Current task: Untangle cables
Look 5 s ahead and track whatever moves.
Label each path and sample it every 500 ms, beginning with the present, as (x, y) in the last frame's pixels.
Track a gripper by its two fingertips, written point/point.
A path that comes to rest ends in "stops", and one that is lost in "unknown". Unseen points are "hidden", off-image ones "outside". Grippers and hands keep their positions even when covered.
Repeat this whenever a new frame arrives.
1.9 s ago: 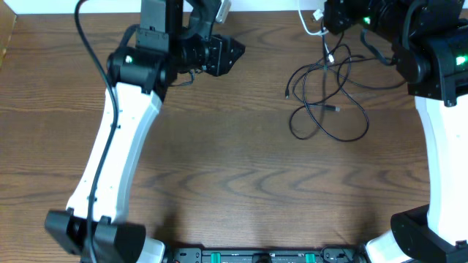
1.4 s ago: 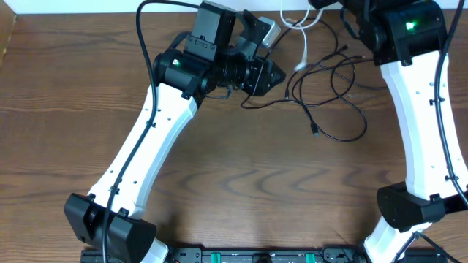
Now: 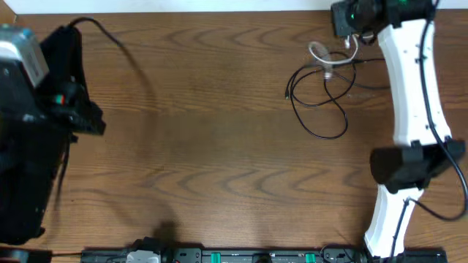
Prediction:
short black cable: (95, 80) (128, 84) (162, 88) (194, 90) (218, 90) (242, 90) (260, 89) (255, 95) (269, 128) (294, 167) (294, 167)
robot's left gripper: (74, 31)/(77, 32) (89, 17)/(91, 17) (137, 10)/(140, 11) (160, 29)/(164, 30) (210, 13)/(213, 14) (259, 41)/(262, 40) (260, 41)/(263, 39) (263, 41)/(266, 40) (264, 39)/(266, 38) (218, 76)/(226, 78) (207, 97)/(213, 99)
robot's right gripper: (344, 21)/(344, 21) (455, 40)/(455, 40) outside (426, 26)/(464, 37) (307, 54)/(331, 28) (266, 63)/(271, 37) (266, 50)/(278, 10) (256, 36)/(262, 9) (256, 41)/outside (280, 60)/(304, 27) (297, 116)/(325, 102)

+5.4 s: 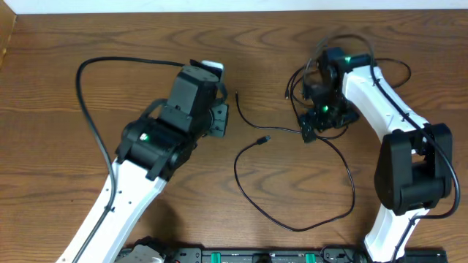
short black cable: (294, 167) (288, 155) (262, 112) (212, 106) (212, 106) (212, 106) (212, 106) (212, 106) (211, 106) (207, 105) (214, 74)
robot's left gripper: (211, 102)/(218, 104) (210, 101)/(218, 102) (212, 91)/(222, 92) (215, 92)/(225, 93) (206, 75)/(220, 75) (206, 73)/(220, 73) (204, 71)/(218, 72) (199, 72)/(214, 73) stops
robot's right gripper: (306, 140)/(335, 127) (326, 148)/(326, 148) (269, 25)/(269, 25) outside (329, 36)/(352, 29) (274, 100)/(300, 95) (257, 125)/(282, 124) (263, 116)/(284, 121) (268, 125)/(279, 128) (266, 126)/(266, 126) (239, 79)/(239, 79)

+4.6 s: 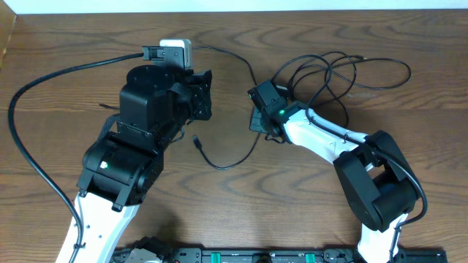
short black cable: (206, 104) (217, 63) (243, 29) (334, 30) (413, 43) (433, 74) (430, 79) (426, 76) stops
robot's left gripper: (194, 72)/(209, 73) (196, 73)/(211, 73) (209, 74)/(223, 74) (222, 81)/(237, 82) (244, 94)/(259, 97) (248, 92)/(263, 95) (249, 92)/(265, 95) (246, 90)/(262, 94) (236, 89)/(254, 94) (227, 92)/(246, 99) (227, 93)/(246, 99)
robot's right gripper: (261, 121)/(261, 121) (237, 51)/(237, 51) outside outside outside outside outside (381, 35)/(424, 36) (321, 97)/(346, 95) (320, 103)/(343, 100) (337, 103)/(338, 103)

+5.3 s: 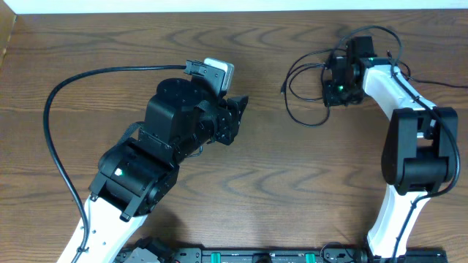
long looped black cable: (334, 81) (338, 74) (341, 68) (328, 72) (313, 79) (314, 79) (322, 80) (320, 81) (318, 82) (317, 83) (308, 88)
robot's left gripper: (227, 92)/(246, 99) (227, 82)/(247, 87) (280, 66)/(295, 71) (290, 51)/(305, 56) (292, 37)/(301, 38) (279, 55)/(287, 57) (282, 47)/(297, 53) (298, 55)/(313, 62) (298, 49)/(311, 55) (310, 51)/(311, 52) (332, 14)/(334, 15)
robot's right gripper: (325, 97)/(325, 97) outside outside outside outside outside outside outside outside outside (369, 8)/(397, 12)

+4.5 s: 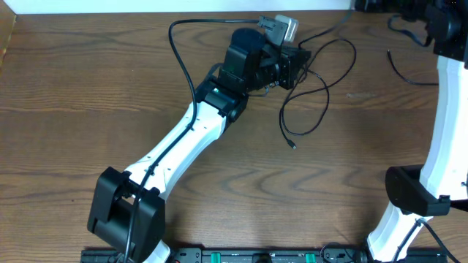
long looped black cable: (317, 83) (308, 88) (300, 94) (291, 99) (292, 100) (301, 101) (332, 101) (415, 98) (420, 102) stops
robot's left gripper: (310, 51)/(311, 52) (332, 14)/(334, 15) outside outside outside outside outside outside outside (217, 16)/(249, 12) (167, 28)/(206, 28)
robot's right gripper: outside (369, 8)/(397, 12) (318, 50)/(346, 46) (255, 71)/(272, 54) (239, 76)/(243, 68) (239, 66)/(239, 66) (340, 43)/(340, 43) outside outside (363, 40)/(401, 33) (342, 70)/(354, 67)

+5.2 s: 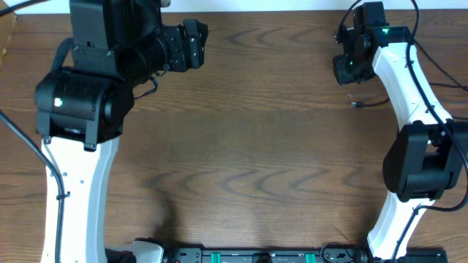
short black cable: (426, 76) (426, 76) (426, 76) (426, 79) (429, 91) hidden hidden hidden hidden hidden hidden
long looped black cable: (418, 102) (418, 102) (419, 104) (422, 106) (433, 108) hidden hidden hidden hidden hidden hidden
robot's left gripper: (166, 29)/(205, 30) (164, 29)/(203, 28) (166, 29)/(205, 28) (166, 29)/(205, 28) (165, 31)/(204, 30) (161, 30)/(201, 28) (153, 27)/(194, 29) (134, 13)/(174, 16) (105, 18)/(154, 7) (89, 30)/(143, 12) (93, 42)/(146, 25)
robot's right gripper: (339, 76)/(350, 74) (354, 100)/(358, 100) (364, 107)/(366, 107) (399, 113)/(402, 113) (454, 130)/(458, 132) (462, 85)/outside (328, 53)/(357, 41) (309, 51)/(347, 35) (347, 32)/(407, 18) (358, 61)/(419, 47) (358, 89)/(415, 74)

